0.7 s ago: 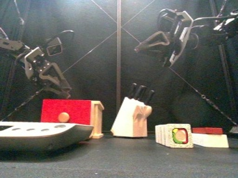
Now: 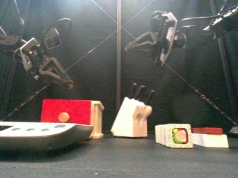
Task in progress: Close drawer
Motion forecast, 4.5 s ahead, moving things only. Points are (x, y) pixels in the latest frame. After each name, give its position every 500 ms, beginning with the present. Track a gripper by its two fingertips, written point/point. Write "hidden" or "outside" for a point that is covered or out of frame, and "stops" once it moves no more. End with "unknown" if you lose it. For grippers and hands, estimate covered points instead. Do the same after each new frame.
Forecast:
red wooden drawer with knob: (67, 120) (67, 120) (67, 120) (67, 120) (67, 120) (67, 120) (70, 120) (73, 120) (74, 120) (76, 120)
left gripper: (70, 88)/(73, 87) (67, 93)/(70, 91) (64, 97)/(67, 95) (61, 104)/(65, 102) (64, 105)/(68, 103) (69, 104)/(73, 102) (74, 104)/(78, 102) (78, 103)/(81, 101) (80, 101)/(83, 99) (83, 98)/(86, 96)
right gripper: (125, 48)/(126, 51) (111, 66)/(113, 68) (98, 85)/(99, 86) (96, 100)/(97, 101) (98, 105)/(100, 106) (99, 106)/(101, 107) (99, 106)/(101, 107) (100, 107)/(102, 107) (101, 107)/(103, 108) (102, 108)/(104, 109)

